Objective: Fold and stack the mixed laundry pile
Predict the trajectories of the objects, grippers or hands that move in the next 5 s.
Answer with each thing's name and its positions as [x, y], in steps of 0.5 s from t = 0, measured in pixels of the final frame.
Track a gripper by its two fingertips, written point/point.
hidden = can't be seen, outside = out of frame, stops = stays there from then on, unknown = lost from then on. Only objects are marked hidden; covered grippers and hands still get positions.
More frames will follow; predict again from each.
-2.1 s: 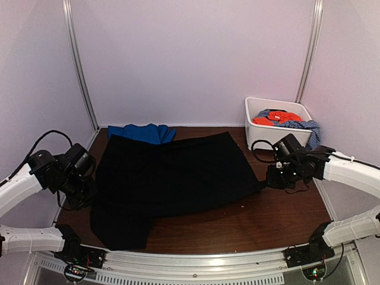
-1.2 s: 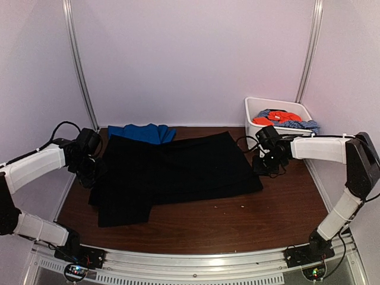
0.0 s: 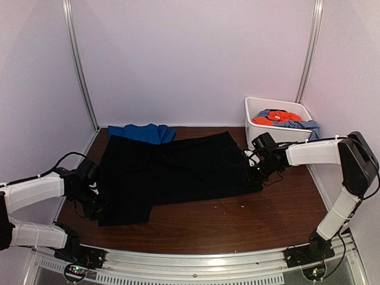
black T-shirt: [169, 174] [169, 174] [170, 173] [172, 170] [172, 170] [172, 170] [174, 178] [176, 189] [176, 193] [177, 195] [178, 196]
robot's left gripper: [104, 217]/[116, 210] [109, 223]/[117, 218] [120, 192]/[120, 192] [131, 157]/[131, 157] [126, 146]/[129, 143] [104, 159]/[117, 148] [110, 198]/[118, 191] [103, 215]/[111, 209] [108, 197]/[116, 192] [107, 211]/[114, 207] [108, 173]/[116, 167]
robot's right gripper: [238, 183]/[244, 182] [238, 186]/[243, 186] [238, 186]/[243, 186] [238, 186]/[243, 186] [238, 186]/[244, 186] [238, 173]/[244, 172] [237, 183]/[242, 182] [239, 211]/[245, 210] [232, 191]/[239, 191] [237, 201]/[243, 200] [237, 176]/[243, 175]

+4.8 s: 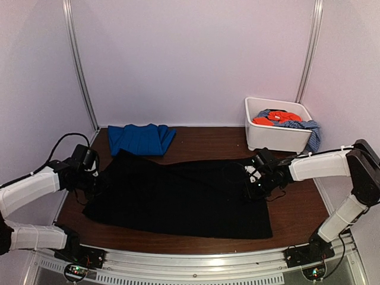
robot's left gripper: [106, 193]/[116, 187] [111, 174]/[118, 169] [110, 179]/[117, 174] [110, 183]/[117, 177] [113, 175]/[116, 173] [117, 167]/[117, 167] [124, 137]/[124, 137] [133, 122]/[133, 122] [133, 130]/[133, 130] stops
robot's right gripper: [240, 198]/[246, 198] [229, 172]/[235, 172] [203, 187]/[209, 186] [191, 202]/[196, 200] [194, 208]/[198, 205] [193, 208]/[198, 205] [194, 208]/[198, 206] [213, 182]/[219, 179] [236, 168]/[243, 166] [251, 161]/[258, 160] [250, 158]/[257, 158]

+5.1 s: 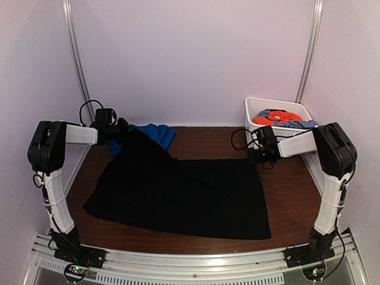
robot's left gripper: [133, 129]/[133, 129] [133, 129]/[133, 129] [132, 122]/[132, 122] [130, 119]/[130, 119] [120, 125]/[120, 125] [121, 130]/[121, 130] [131, 126]/[136, 118] [108, 131]/[117, 120] [114, 179]/[122, 166] [125, 183]/[132, 169] [129, 181]/[135, 167]
robot's right gripper: [249, 157]/[256, 157] [250, 158]/[251, 158] [256, 147]/[257, 147] [259, 149]/[259, 149] [258, 147]/[258, 147] [258, 152]/[258, 152] [256, 153]/[265, 153] [232, 138]/[242, 138] [171, 162]/[177, 160] [155, 171]/[161, 170] [150, 177]/[156, 177]

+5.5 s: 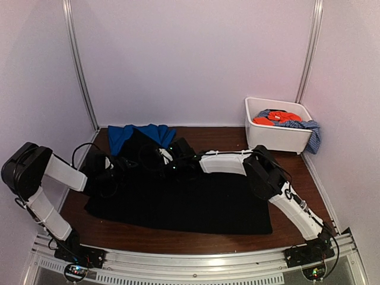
robot's left gripper: [132, 178]/[138, 164] [126, 157]/[133, 145] [118, 159]/[127, 147] [128, 176]/[137, 164] [137, 160]/[144, 149] [132, 139]/[141, 128] [132, 136]/[142, 127] [132, 135]/[142, 127] [132, 135]/[142, 127] [131, 131]/[141, 123] [134, 139]/[142, 132]
robot's right gripper: [154, 178]/[154, 178] [161, 178]/[161, 178] [166, 172]/[166, 172] [167, 172]/[167, 172] [168, 175]/[168, 175] [186, 162]/[193, 162] [232, 151]/[238, 152] [255, 157]/[261, 158] [253, 158]/[260, 158] [255, 158]/[255, 158] [254, 157]/[254, 157]

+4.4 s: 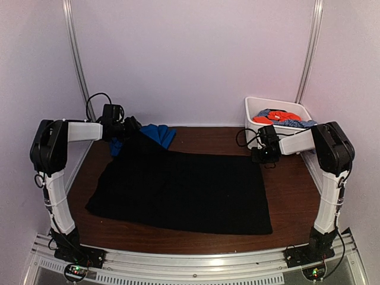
black T-shirt: [178, 188] [178, 188] [178, 188] [178, 188] [178, 188] [178, 188] [178, 188] [178, 188] [180, 192] [181, 197] [181, 199]
robot's left gripper: [131, 134]/[141, 125] [133, 136]/[142, 129] [138, 143]/[145, 137] [142, 149]/[148, 143] [143, 150]/[148, 146] [147, 140]/[150, 138] [147, 137]/[147, 137] [141, 135]/[141, 135] [128, 151]/[128, 151] [128, 173]/[128, 173] [128, 182]/[137, 176]
robot's right gripper: [256, 158]/[256, 158] [254, 158]/[254, 158] [254, 157]/[254, 157] [254, 157]/[254, 157] [254, 157]/[254, 157] [253, 156]/[254, 156] [252, 154]/[253, 154] [253, 146]/[253, 147] [258, 155]/[258, 155] [263, 168]/[263, 168] [264, 177]/[269, 178]

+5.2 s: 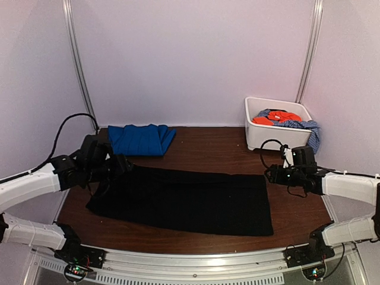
robot's left gripper: [119, 172]/[132, 164] [108, 192]/[113, 187] [119, 194]/[123, 191] [120, 196]/[125, 192] [119, 197]/[124, 192] [117, 199]/[123, 193] [119, 195]/[124, 189] [119, 196]/[124, 190] [123, 196]/[127, 191] [122, 190]/[122, 190] [116, 191]/[116, 191]
robot's right gripper: [265, 173]/[275, 174] [223, 159]/[231, 158] [162, 183]/[167, 179] [147, 193]/[154, 186] [137, 198]/[145, 189] [136, 202]/[146, 192] [144, 194]/[148, 190] [147, 193]/[150, 191] stops

